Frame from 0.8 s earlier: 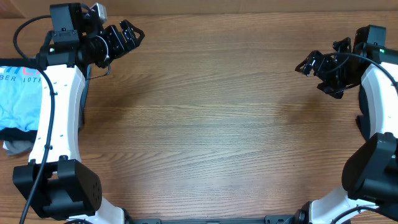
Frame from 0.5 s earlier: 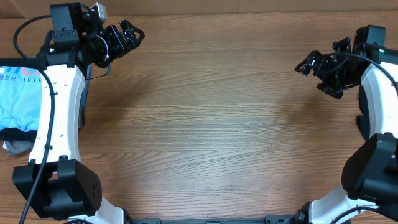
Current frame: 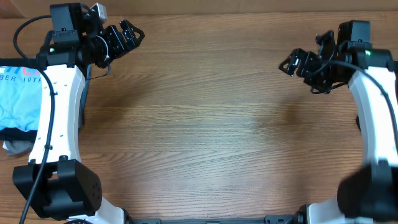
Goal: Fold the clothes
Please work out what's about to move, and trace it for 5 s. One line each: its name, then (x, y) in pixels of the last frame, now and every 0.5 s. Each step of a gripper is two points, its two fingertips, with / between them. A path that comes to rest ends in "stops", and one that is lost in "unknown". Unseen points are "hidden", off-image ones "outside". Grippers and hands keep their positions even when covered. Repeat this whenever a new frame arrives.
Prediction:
robot's left gripper: (120, 51)/(142, 35) (120, 51)/(142, 35) (120, 51)/(142, 35) (120, 51)/(142, 35) (120, 51)/(142, 35) (120, 51)/(142, 35) (120, 51)/(142, 35) (120, 51)/(142, 35) (120, 51)/(142, 35) (133, 46)/(161, 34) (150, 54)/(186, 54)
robot's right gripper: (280, 68)/(304, 80) (317, 147)/(359, 127) (329, 208)/(370, 191) (306, 147)/(345, 133) (282, 123)/(314, 113) (280, 122)/(310, 118) (281, 125)/(311, 123) stops

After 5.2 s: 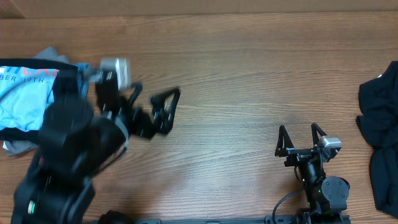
robot's left gripper: (140, 85)/(175, 88) (132, 119)/(162, 124) (121, 128)/(148, 127) (103, 136)/(130, 127) (101, 134)/(134, 129) (110, 131)/(144, 132) (105, 132)/(139, 131) stops

